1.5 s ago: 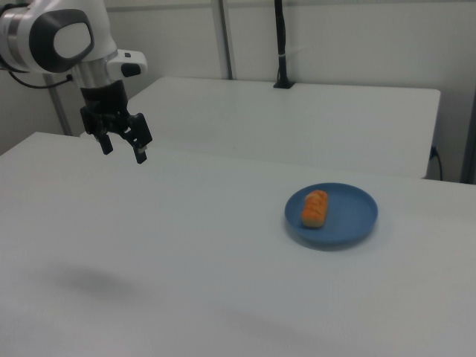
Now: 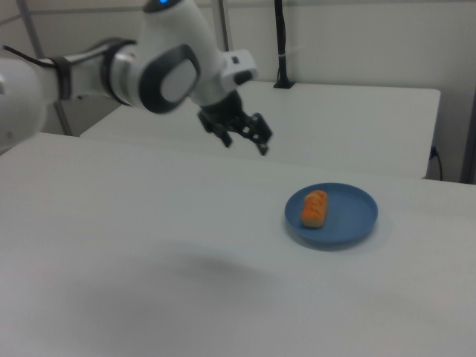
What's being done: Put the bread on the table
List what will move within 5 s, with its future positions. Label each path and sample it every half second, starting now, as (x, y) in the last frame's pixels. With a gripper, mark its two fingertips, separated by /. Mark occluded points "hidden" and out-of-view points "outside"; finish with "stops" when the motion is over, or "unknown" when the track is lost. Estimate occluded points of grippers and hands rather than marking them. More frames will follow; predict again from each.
small bread loaf: (315, 208) (315, 208) (315, 208) (314, 208) (314, 208) (315, 206) (297, 203) (260, 201) (222, 199) (181, 221) (161, 247)
gripper: (265, 152)/(233, 146) (316, 183)/(282, 178) (323, 204)/(292, 199) (325, 212)/(298, 208) (322, 214)/(301, 211) (316, 212)/(307, 211) (316, 199)/(309, 199) (295, 187)/(288, 186) (232, 188)/(225, 187) (178, 218)/(171, 216) (158, 255)/(151, 254)

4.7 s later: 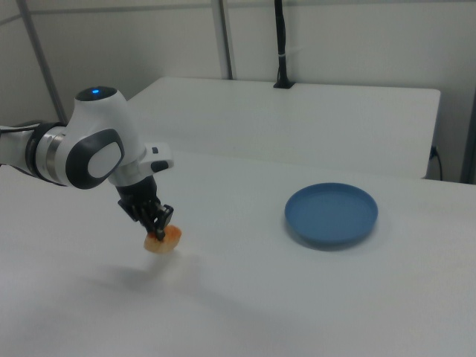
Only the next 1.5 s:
small bread loaf: (163, 239) (160, 253) (158, 267) (155, 280)
gripper: (163, 237)/(156, 235) (157, 266)/(149, 265) (156, 275)/(130, 271) (151, 219)/(119, 218)

